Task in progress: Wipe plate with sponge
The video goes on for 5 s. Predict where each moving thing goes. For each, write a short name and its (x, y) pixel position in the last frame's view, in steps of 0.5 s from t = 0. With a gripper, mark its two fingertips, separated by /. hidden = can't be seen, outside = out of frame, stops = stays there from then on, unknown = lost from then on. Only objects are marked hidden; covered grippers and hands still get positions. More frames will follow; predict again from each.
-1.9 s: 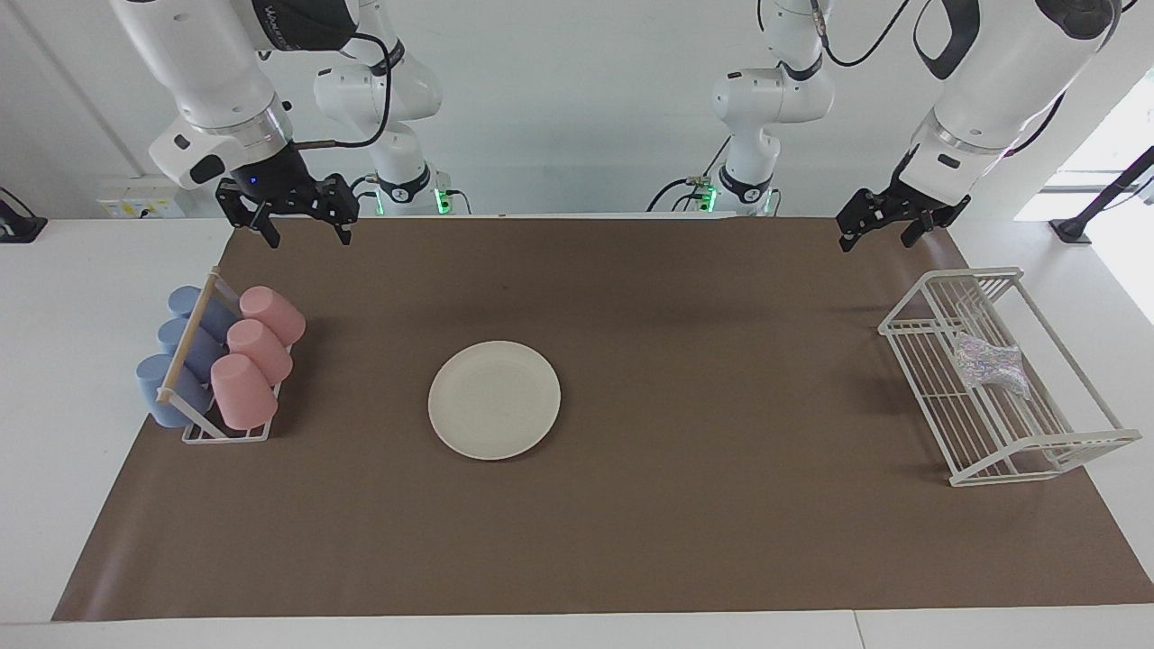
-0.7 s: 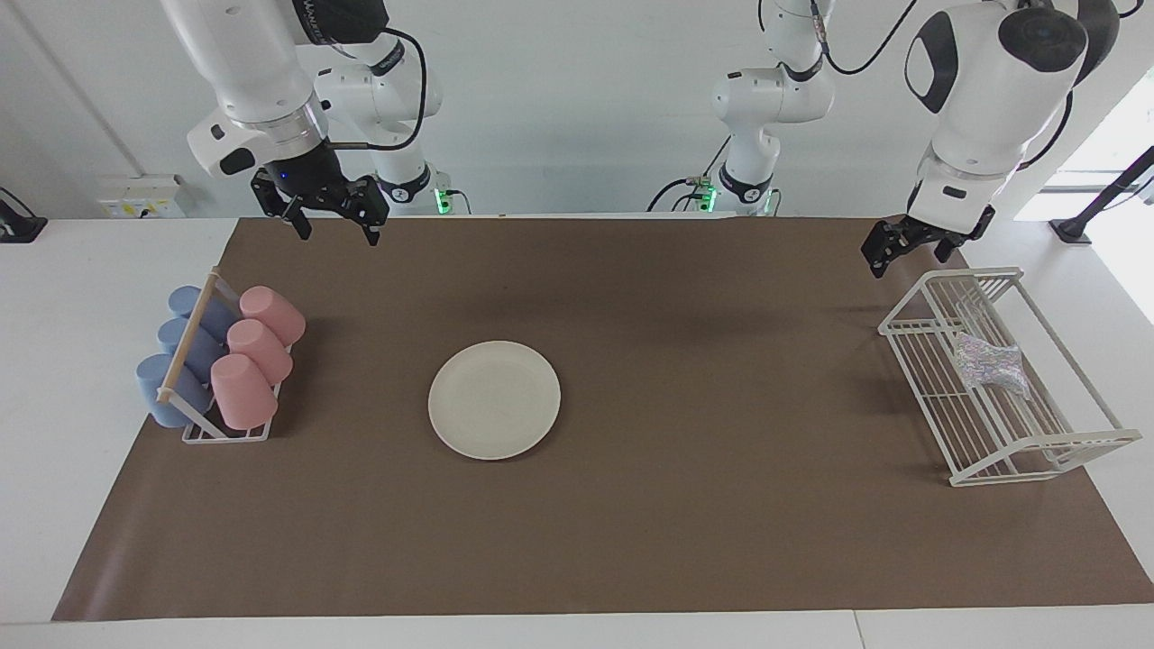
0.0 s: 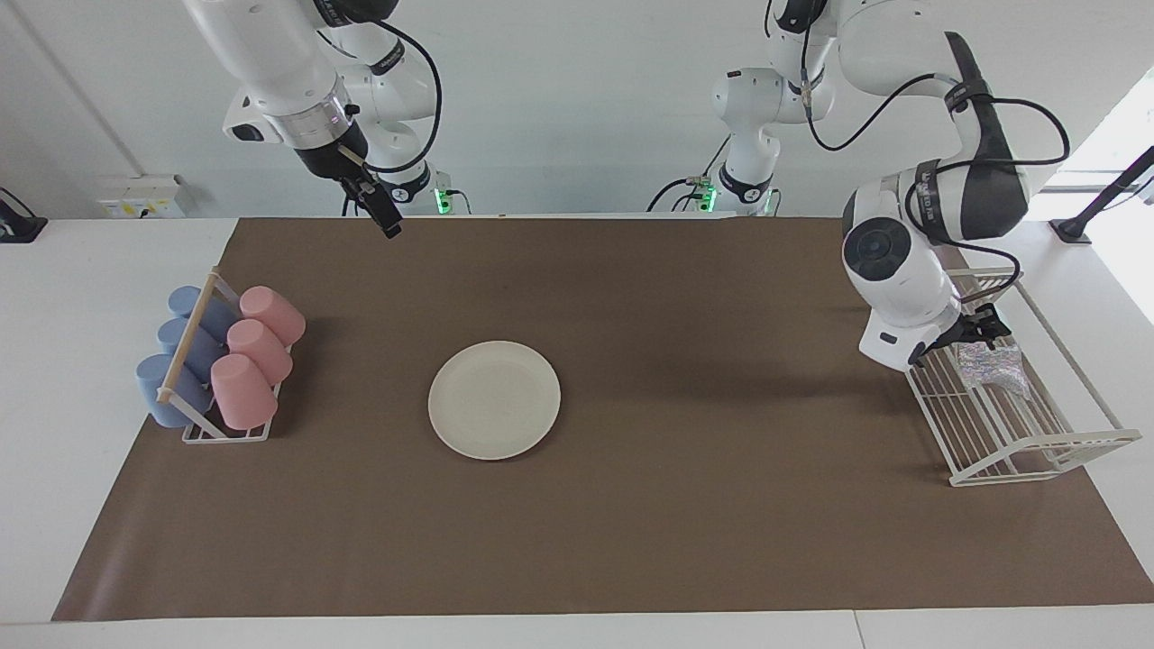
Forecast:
silver mesh sponge: (990, 364) (990, 364) (990, 364) (994, 364) (942, 335) (861, 294) (763, 264) (686, 242) (643, 224) (622, 214) (622, 212)
robot's left gripper: (924, 359)/(990, 342) (942, 380)/(1004, 365) (951, 371)/(1007, 353) (980, 364)/(983, 363) (962, 340)/(965, 338) (852, 283)/(854, 282) (784, 254)/(785, 254) (707, 228)/(707, 229) (656, 218)/(656, 219) (645, 207)/(645, 208) (645, 205)/(645, 206)
robot's right gripper: (357, 198)/(393, 233) (416, 181)/(440, 224) (436, 173)/(454, 218) (442, 171)/(457, 217) (450, 168)/(466, 214) (457, 166)/(470, 212) (467, 162)/(482, 207) (493, 158)/(504, 202) (554, 159)/(561, 199) (585, 177)/(593, 211) (601, 180)/(610, 211)

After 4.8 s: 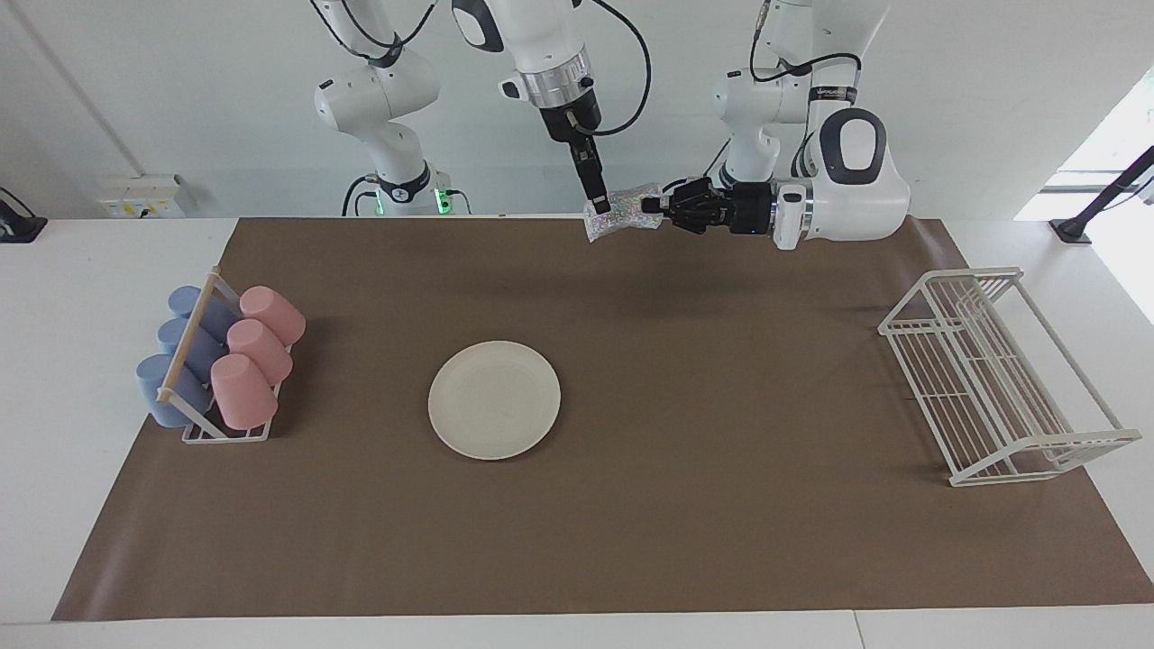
silver mesh sponge: (622, 213) (622, 211) (622, 209) (622, 207) (617, 216) (588, 262) (540, 347) (502, 376) (486, 385) (508, 381) (491, 388)
robot's left gripper: (645, 206)/(645, 207) (645, 202)/(645, 203) (645, 201)/(645, 203) (644, 199)/(644, 201) (647, 189)/(649, 207) (682, 205)/(694, 232) (709, 241)/(737, 260) (727, 252)/(762, 268) stops
robot's right gripper: (596, 180)/(604, 212) (604, 184)/(611, 215) (610, 203)/(613, 216) (612, 207)/(613, 211) (612, 208)/(612, 211) (580, 261)/(582, 264) (519, 358)/(521, 361) (497, 377)/(499, 379) (461, 394)/(463, 397) (502, 387)/(504, 390) (472, 398)/(474, 401)

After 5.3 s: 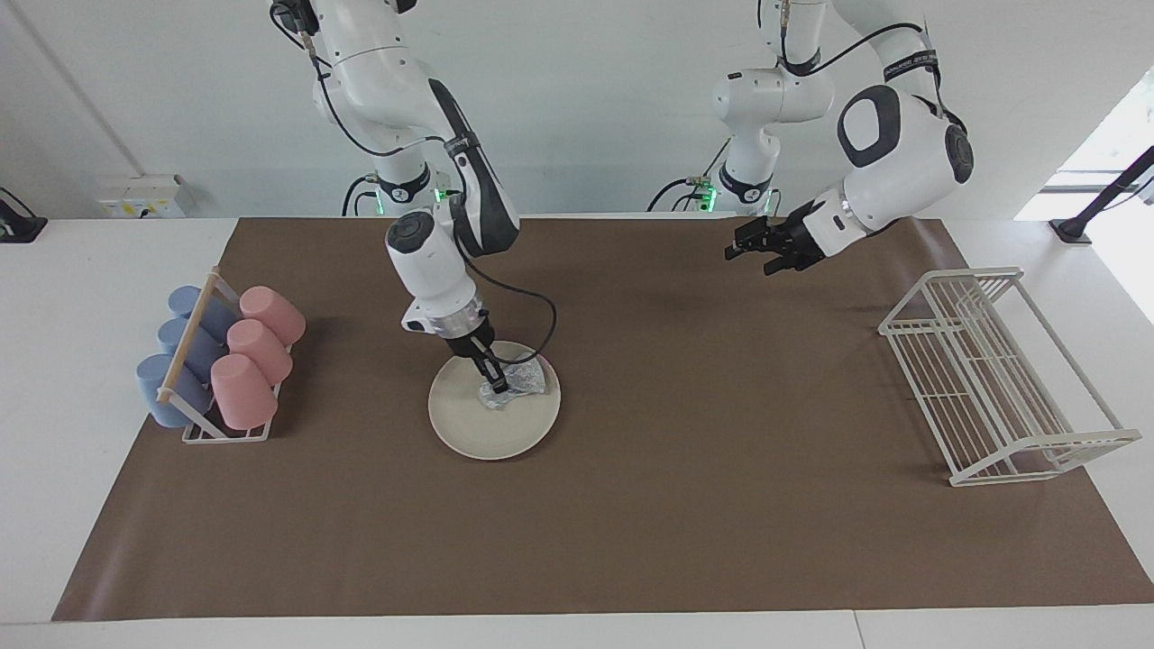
silver mesh sponge: (512, 380) (532, 368) (525, 303) (518, 197) (549, 185) (554, 197) (554, 197) (558, 200) (567, 210) (613, 249) (673, 279)
robot's left gripper: (728, 256)/(765, 270) (728, 256)/(764, 270) (729, 258)/(765, 270) (700, 235)/(716, 250) (655, 202)/(661, 218) (567, 185)/(581, 201) (563, 189)/(571, 198) (566, 191)/(567, 192) (576, 200)/(576, 201) (625, 244)/(626, 244) (682, 278)/(684, 278)
robot's right gripper: (501, 388)/(503, 391) (520, 377)/(522, 380) (512, 311)/(514, 314) (503, 201)/(505, 204) (536, 188)/(537, 191) (541, 200)/(542, 203) (542, 199)/(543, 202) (543, 199)/(544, 203) (500, 184)/(521, 212) (410, 201)/(455, 224) (356, 218)/(412, 227)

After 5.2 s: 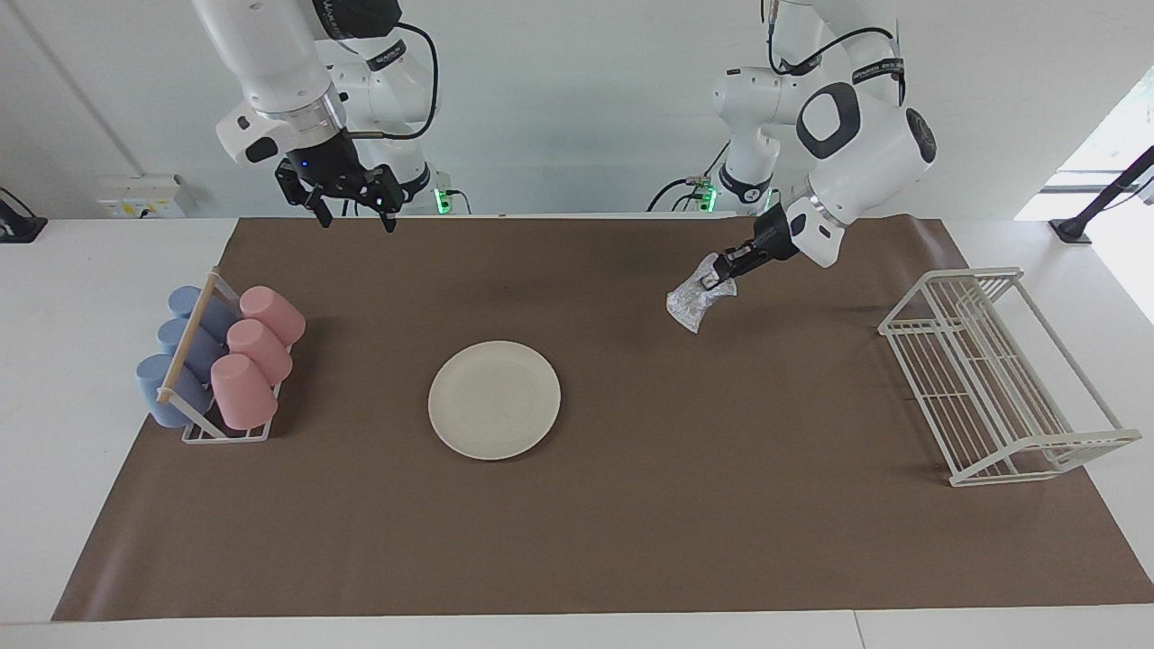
silver mesh sponge: (700, 292) (768, 301) (871, 296) (962, 296) (1005, 313) (992, 336) (979, 345) stops
robot's left gripper: (708, 286)/(710, 285) (774, 287)/(777, 286) (873, 282)/(876, 280) (970, 270)/(974, 268) (1000, 299)/(1004, 296) (973, 331)/(976, 328) (966, 337)/(969, 335) (946, 354)/(979, 324) (933, 358)/(976, 318) (922, 352)/(970, 311) (871, 316)/(924, 286)
robot's right gripper: (329, 224)/(388, 229) (290, 238)/(353, 235) (265, 254)/(331, 251) (264, 254)/(331, 251) (265, 251)/(332, 248) (264, 249)/(331, 247) (263, 249)/(330, 247) (231, 246)/(297, 247) stops

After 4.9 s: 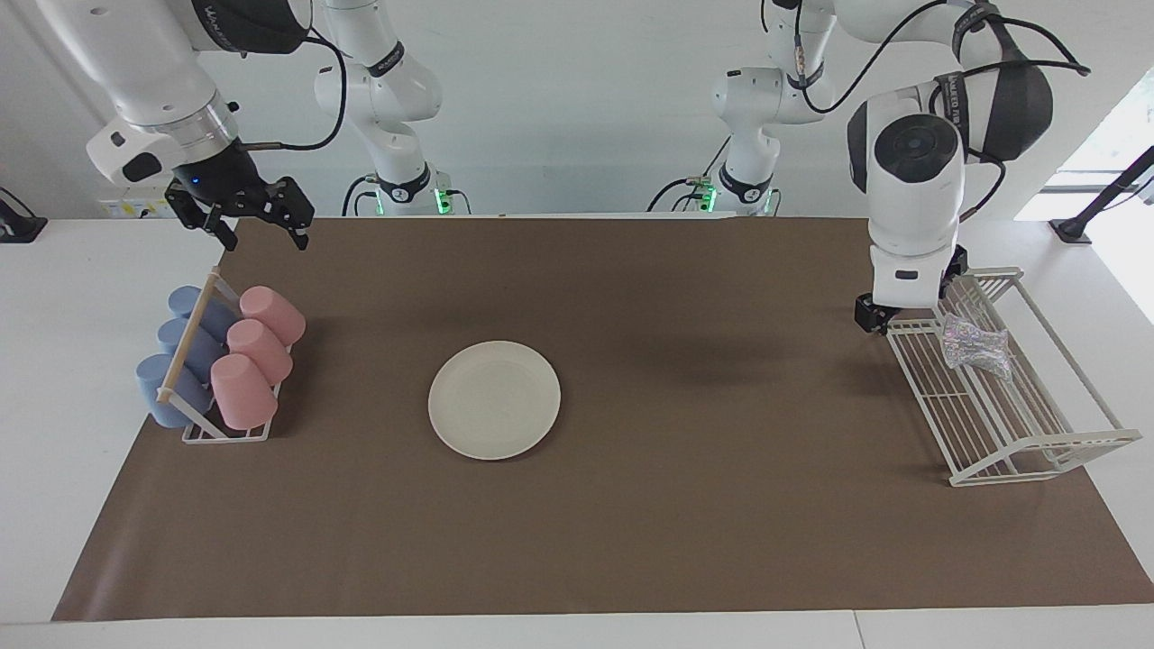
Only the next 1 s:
robot's left gripper: (885, 328)/(938, 294) (838, 277)/(889, 258) (827, 241)/(885, 234)

